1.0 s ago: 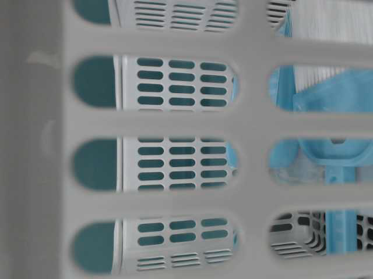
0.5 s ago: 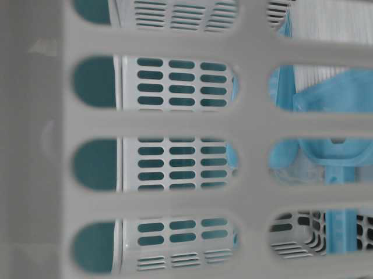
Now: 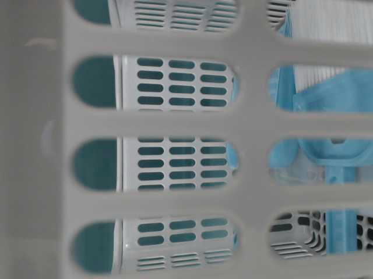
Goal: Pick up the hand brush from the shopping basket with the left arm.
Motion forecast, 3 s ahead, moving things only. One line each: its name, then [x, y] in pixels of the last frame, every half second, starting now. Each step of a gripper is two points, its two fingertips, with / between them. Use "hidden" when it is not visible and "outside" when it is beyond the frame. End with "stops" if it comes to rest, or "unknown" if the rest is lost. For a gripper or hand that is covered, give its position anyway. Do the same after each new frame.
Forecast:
blue hand brush: [340, 119] [340, 119] [340, 119] [340, 119] [340, 119] [340, 119] [343, 105]
left gripper: outside [125, 231]/[109, 203] [217, 227]/[193, 187] [349, 239]/[309, 203] [372, 245]/[341, 206] [372, 238]/[347, 206] [372, 220]/[358, 201]

